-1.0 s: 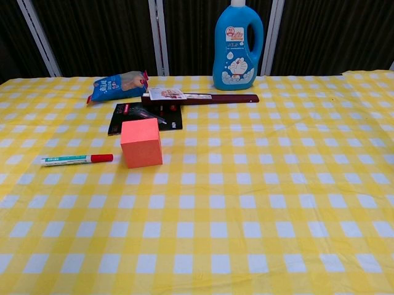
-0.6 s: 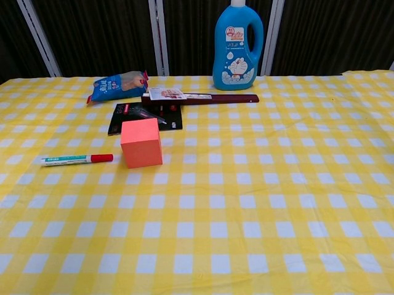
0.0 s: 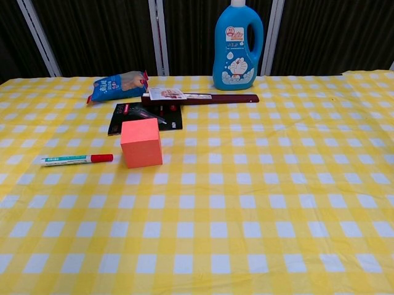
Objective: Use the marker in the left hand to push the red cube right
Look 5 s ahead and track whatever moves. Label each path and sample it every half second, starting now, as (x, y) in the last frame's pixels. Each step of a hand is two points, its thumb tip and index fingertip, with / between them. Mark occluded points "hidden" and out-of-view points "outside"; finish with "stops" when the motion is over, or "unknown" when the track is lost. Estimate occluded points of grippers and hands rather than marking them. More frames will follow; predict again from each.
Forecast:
white and green marker with red cap: (78, 160) (78, 160) (78, 160) (78, 159) (75, 151) (85, 143) (118, 144) (133, 146) (151, 149) (185, 154) (198, 156)
red cube: (142, 143) (142, 143) (142, 143) (142, 143) (142, 143) (152, 144) (173, 144) (187, 147) (204, 149) (239, 154) (256, 157)
left robot hand: outside (29, 150)/(36, 129) (50, 160)/(55, 143) (64, 164)/(67, 152) (62, 156)/(64, 149) (74, 149)/(75, 141) (111, 149)/(113, 141) (123, 151)/(124, 143) (140, 155)/(142, 147) (172, 159)/(173, 151) (184, 160)/(186, 152)

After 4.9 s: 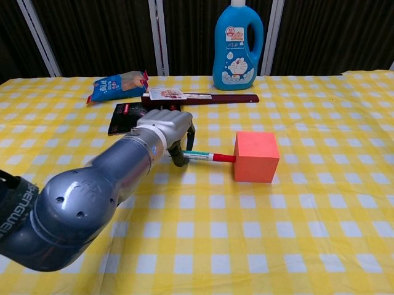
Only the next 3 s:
white and green marker with red cap: (201, 156) (197, 156) (219, 158) (236, 159) (185, 136) (77, 128) (82, 147)
red cube: (256, 157) (259, 157) (276, 161) (296, 165) stops
left robot hand: (187, 160)/(188, 152) (183, 160)/(185, 152) (204, 162)/(206, 154) (220, 163)/(222, 155) (171, 142)/(174, 133) (63, 135)/(67, 125) (54, 141)/(64, 118)

